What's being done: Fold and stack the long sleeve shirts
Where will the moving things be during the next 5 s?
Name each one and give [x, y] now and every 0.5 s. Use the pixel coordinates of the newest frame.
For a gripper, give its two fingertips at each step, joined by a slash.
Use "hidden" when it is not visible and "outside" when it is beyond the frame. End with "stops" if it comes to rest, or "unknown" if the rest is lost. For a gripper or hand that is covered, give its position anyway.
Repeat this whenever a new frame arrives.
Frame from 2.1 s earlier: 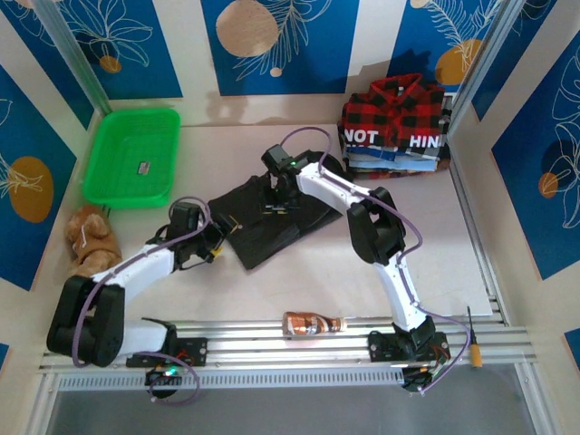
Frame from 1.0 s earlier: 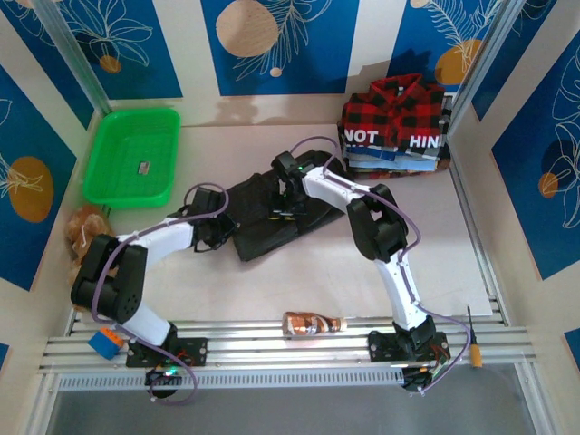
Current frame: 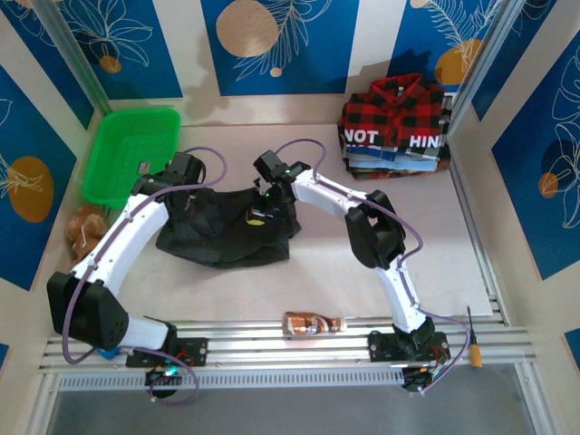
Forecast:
dark gray button-up shirt: [232, 227] [227, 230] [241, 231] [248, 233] [249, 234] [248, 235] [248, 235] [246, 236] [313, 219] [359, 211] [308, 230]
robot's left gripper: [171, 210]/[172, 211] [196, 212]/[196, 212] [244, 219]/[245, 219] [264, 232]/[265, 233] [271, 231]/[294, 236] [219, 231]/[247, 219] [219, 239]/[245, 225] [217, 239]/[243, 225] [190, 205]/[217, 191] [190, 197]/[217, 183] [186, 213]/[213, 199]
robot's right gripper: [252, 221]/[252, 221] [298, 221]/[299, 221] [301, 227]/[302, 227] [301, 230]/[302, 231] [308, 222]/[319, 230] [287, 221]/[303, 229] [276, 222]/[291, 229] [276, 231]/[280, 232] [326, 194]/[328, 194] [345, 196]/[346, 195] [269, 249]/[271, 246]

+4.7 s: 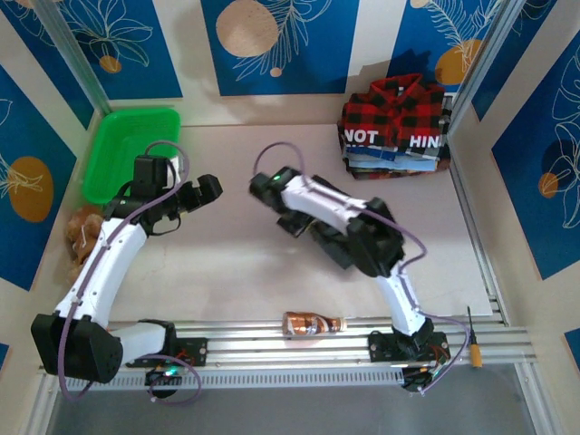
dark gray button-up shirt: [334, 222] [290, 236] [290, 236] [292, 236] [289, 237] [289, 236] [291, 235] [294, 234] [284, 236] stops
robot's left gripper: [190, 202]/[217, 188] [183, 215]/[210, 199] [201, 239]/[225, 220] [246, 246]/[266, 231] [273, 205]/[288, 196] [253, 179]/[271, 164] [234, 235]/[256, 217] [250, 247]/[270, 232] [245, 215]/[266, 202] [237, 214]/[259, 199] [238, 227]/[260, 213]
robot's right gripper: [309, 224]/[309, 223] [255, 259]/[267, 249] [265, 229]/[284, 226] [307, 255]/[313, 255] [272, 264]/[278, 266] [249, 229]/[262, 239] [300, 208]/[315, 209] [305, 236]/[319, 239] [284, 236]/[301, 243] [317, 222]/[337, 223] [307, 231]/[324, 230]

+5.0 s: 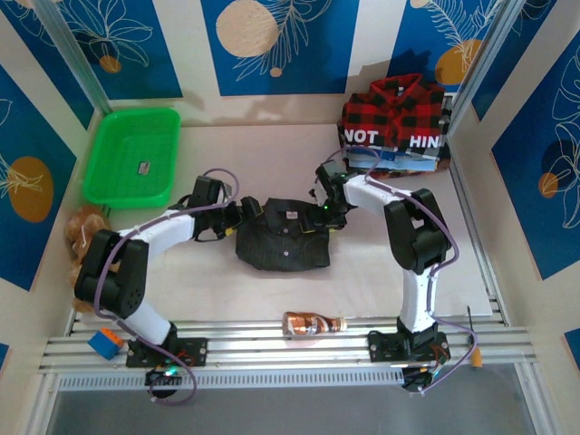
dark gray button-up shirt: [284, 236] [280, 236] [295, 219] [316, 179] [336, 140] [356, 100] [378, 102] [394, 100] stops
robot's left gripper: [238, 227]/[260, 213] [245, 229]/[266, 215] [244, 212]/[266, 200] [239, 173]/[262, 163] [231, 175]/[255, 166] [224, 179]/[249, 169] [212, 184]/[239, 174] [194, 195]/[224, 186] [183, 200]/[214, 190] [165, 213]/[196, 201] [157, 241]/[190, 235]
robot's right gripper: [306, 231]/[323, 230] [303, 231]/[310, 230] [319, 196]/[321, 195] [341, 117]/[342, 116] [354, 90]/[355, 89] [377, 83]/[379, 82] [407, 85]/[409, 85] [428, 89]/[434, 89] [416, 89]/[448, 94] [417, 86]/[452, 93] [379, 188]/[411, 191]

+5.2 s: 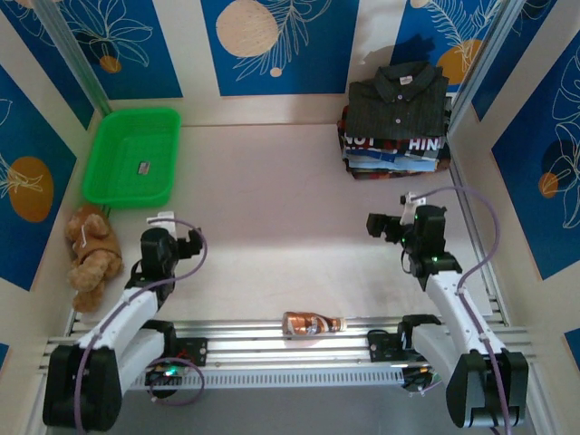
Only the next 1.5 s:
robot's left gripper: [160, 233]/[192, 229] [170, 217]/[202, 217] [179, 208]/[209, 212] [178, 205]/[209, 209]
robot's right gripper: [375, 214]/[406, 216] [372, 220]/[402, 220] [366, 209]/[394, 207] [365, 202]/[393, 201]

